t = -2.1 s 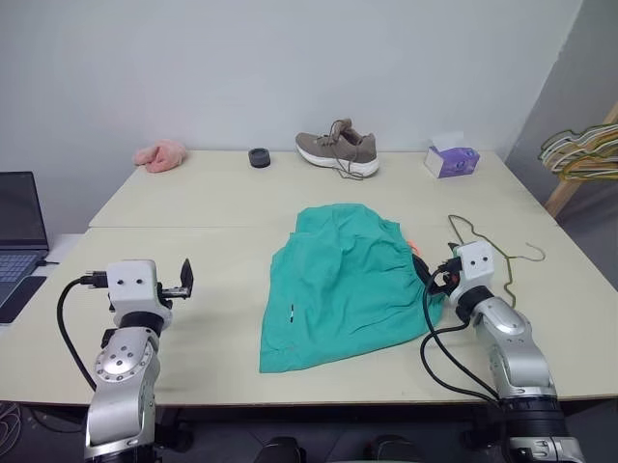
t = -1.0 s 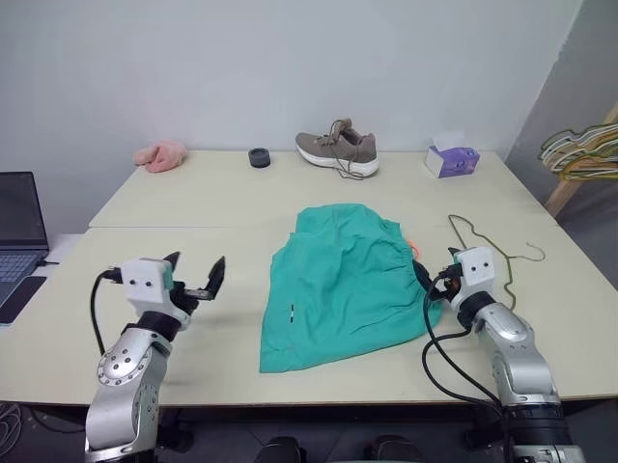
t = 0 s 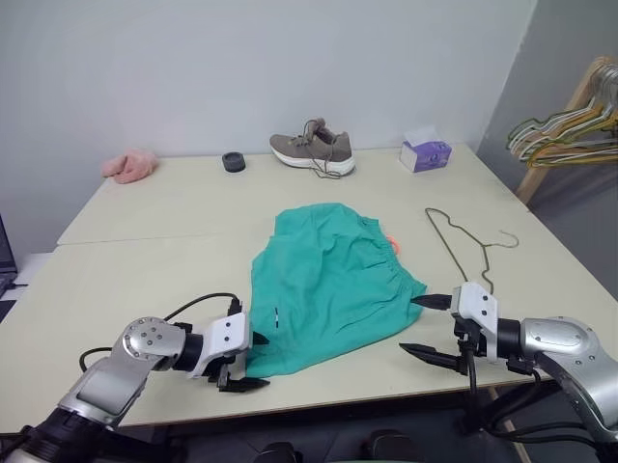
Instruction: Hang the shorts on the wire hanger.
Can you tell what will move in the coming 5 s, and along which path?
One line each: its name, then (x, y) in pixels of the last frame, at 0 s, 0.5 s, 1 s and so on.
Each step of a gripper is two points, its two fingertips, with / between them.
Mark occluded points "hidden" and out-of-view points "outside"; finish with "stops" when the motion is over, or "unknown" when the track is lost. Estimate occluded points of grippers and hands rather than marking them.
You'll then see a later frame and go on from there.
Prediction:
green shorts: (326, 287) (329, 280) (327, 269) (317, 285) (317, 213) (273, 107) (282, 234) (291, 277) (298, 313) (297, 321) (296, 325)
olive green wire hanger: (468, 246) (465, 245) (467, 245) (469, 246) (460, 243) (442, 233) (436, 234) (451, 240) (463, 244) stops
left gripper: (269, 341)/(270, 383) (267, 323)/(269, 332) (258, 301)/(261, 309) (241, 345)/(244, 355) (235, 191)/(239, 195) (161, 49)/(165, 50) (202, 288)/(203, 293) (209, 346)/(212, 354) (216, 384)/(221, 402) (227, 340)/(235, 388) (256, 295)/(266, 339)
right gripper: (398, 344)/(409, 301) (401, 335)/(407, 291) (387, 309)/(384, 291) (390, 328)/(393, 320) (377, 186)/(379, 178) (339, 61)/(341, 53) (342, 265)/(341, 259) (362, 323)/(362, 316) (377, 368)/(375, 351) (385, 342)/(375, 296) (426, 266)/(451, 243)

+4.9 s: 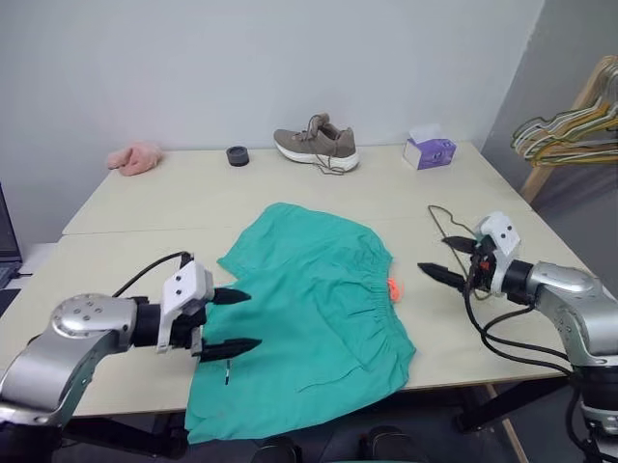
green shorts: (297, 324) (288, 329) (285, 334) stops
olive green wire hanger: (470, 243) (456, 240) (450, 244) (456, 233) (400, 244) (343, 254) (299, 263) (306, 270) (313, 277) (319, 282) (323, 286)
left gripper: (252, 297)/(263, 340) (270, 287)/(279, 333) (273, 285)/(282, 330) (265, 270)/(280, 309) (260, 280)/(273, 314) (256, 291)/(266, 319) (254, 304)/(261, 323) (258, 307)/(264, 322) (262, 311)/(267, 322) (267, 312)/(270, 320) (268, 310)/(271, 318)
right gripper: (417, 264)/(440, 240) (463, 273)/(492, 257) (458, 274)/(470, 253) (463, 264)/(467, 258) (425, 263)/(427, 257) (386, 261)/(387, 256) (355, 259)/(355, 256) (361, 285)/(361, 265) (366, 311)/(366, 275) (366, 329)/(366, 292) (361, 319)/(364, 313)

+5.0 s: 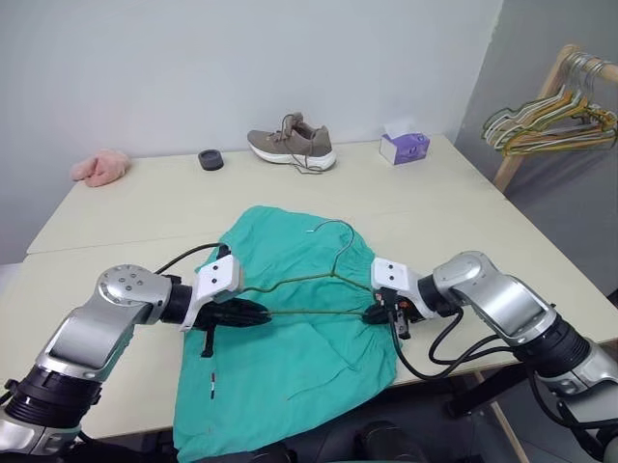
green shorts: (283, 332) (283, 332) (278, 334) (267, 338) (268, 337) (272, 335) stops
olive green wire hanger: (323, 286) (347, 267) (440, 270) (430, 287) (417, 277) (433, 285) (441, 296) (417, 289) (441, 300) (415, 291) (437, 300)
left gripper: (268, 310)/(271, 318) (255, 270)/(265, 295) (242, 271)/(258, 300) (244, 263)/(260, 293) (239, 272)/(255, 301) (238, 274)/(255, 303) (239, 275)/(256, 304) (242, 277)/(259, 308) stops
right gripper: (361, 319)/(364, 313) (385, 314)/(387, 309) (457, 331)/(460, 326) (449, 347)/(452, 343) (433, 340)/(435, 337) (439, 346)/(441, 343) (444, 357)/(446, 354) (426, 352)/(428, 348) (446, 362)/(448, 358) (422, 354)/(424, 350) (438, 362)/(440, 358)

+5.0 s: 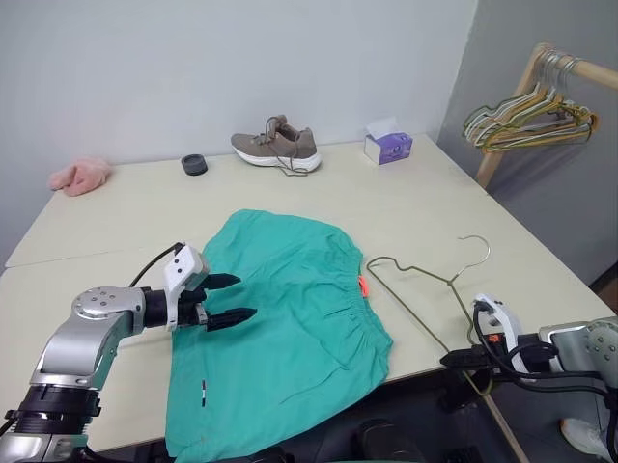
green shorts: (275, 334) (275, 334) (275, 334) (275, 334) (275, 334) (275, 333) (272, 332) (267, 330) (261, 325) stops
olive green wire hanger: (438, 301) (419, 296) (437, 303) (419, 302) (423, 299) (420, 297) (404, 288) (375, 290) (362, 262) (368, 264) (355, 256)
left gripper: (241, 280)/(258, 311) (242, 278)/(258, 309) (242, 279)/(258, 309) (244, 276)/(261, 307) (242, 277)/(258, 307) (240, 272)/(258, 301) (240, 271)/(259, 300) (239, 266)/(259, 294) (239, 264)/(261, 292) (239, 268)/(261, 296) (232, 252)/(254, 282)
right gripper: (439, 363)/(441, 359) (422, 359)/(424, 355) (437, 365)/(439, 361) (420, 365)/(422, 361) (425, 362)/(427, 358) (423, 361)/(425, 357) (408, 353)/(410, 349) (380, 351)/(382, 347) (368, 320)/(370, 316) (388, 320)/(390, 316) (382, 305)/(385, 301)

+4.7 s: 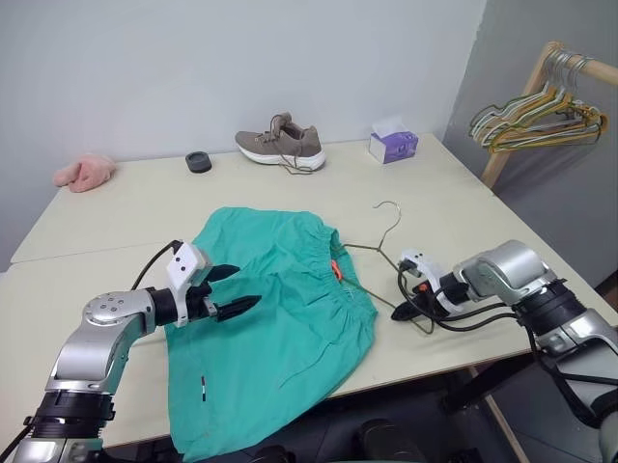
green shorts: (263, 325) (265, 324) (267, 323) (265, 326) (259, 331) (257, 333) (255, 336) (253, 337) (251, 337) (264, 334) (280, 332)
olive green wire hanger: (367, 263) (349, 252) (331, 240) (317, 246) (310, 255) (307, 250) (303, 246) (299, 238) (292, 227) (290, 232) (289, 241)
left gripper: (240, 268)/(262, 297) (227, 244)/(250, 275) (214, 220)/(238, 253) (230, 225)/(248, 263) (255, 245)/(263, 284) (257, 257)/(263, 282) (259, 268)/(263, 280) (259, 271)/(261, 275) (253, 261)/(256, 265) (247, 270)/(250, 273) (240, 282)/(243, 286)
right gripper: (390, 319)/(392, 315) (378, 298)/(381, 294) (367, 277)/(370, 273) (361, 272)/(364, 267) (357, 274)/(359, 269) (364, 287)/(368, 269) (370, 301)/(377, 270) (362, 312)/(369, 284) (332, 321)/(334, 317) (347, 304)/(349, 300) (364, 289)/(366, 286)

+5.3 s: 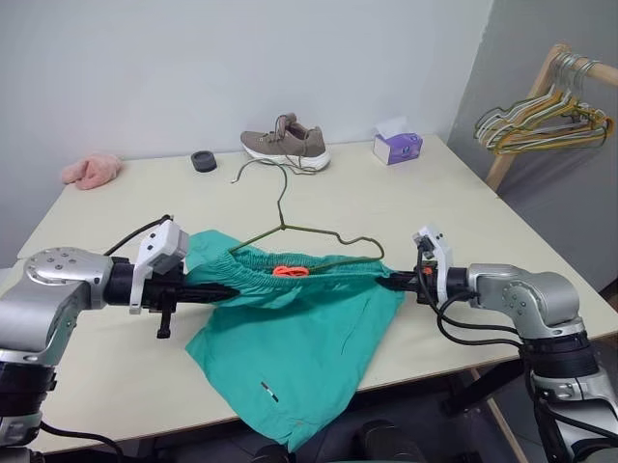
green shorts: (290, 330) (292, 332) (293, 329) (301, 330) (305, 331) (307, 334) (311, 334) (318, 333) (352, 324) (456, 317) (558, 286)
olive green wire hanger: (289, 246) (292, 256) (291, 247) (295, 269) (302, 273) (308, 276) (319, 275) (334, 264) (385, 254) (535, 269) hidden
left gripper: (237, 289)/(239, 293) (236, 295)/(238, 298) (236, 288)/(238, 292) (232, 302)/(235, 306) (250, 296)/(253, 300) (258, 300)/(261, 303) (256, 289)/(261, 297) (235, 257)/(247, 273) (233, 237)/(248, 262) (327, 239)/(338, 277) (388, 234)/(398, 281)
right gripper: (375, 281)/(377, 277) (379, 279)/(380, 275) (381, 278)/(383, 274) (389, 283)/(391, 279) (370, 281)/(372, 277) (375, 297)/(381, 271) (373, 307)/(381, 279) (382, 301)/(387, 288) (419, 299)/(422, 295) (532, 326)/(535, 320) outside

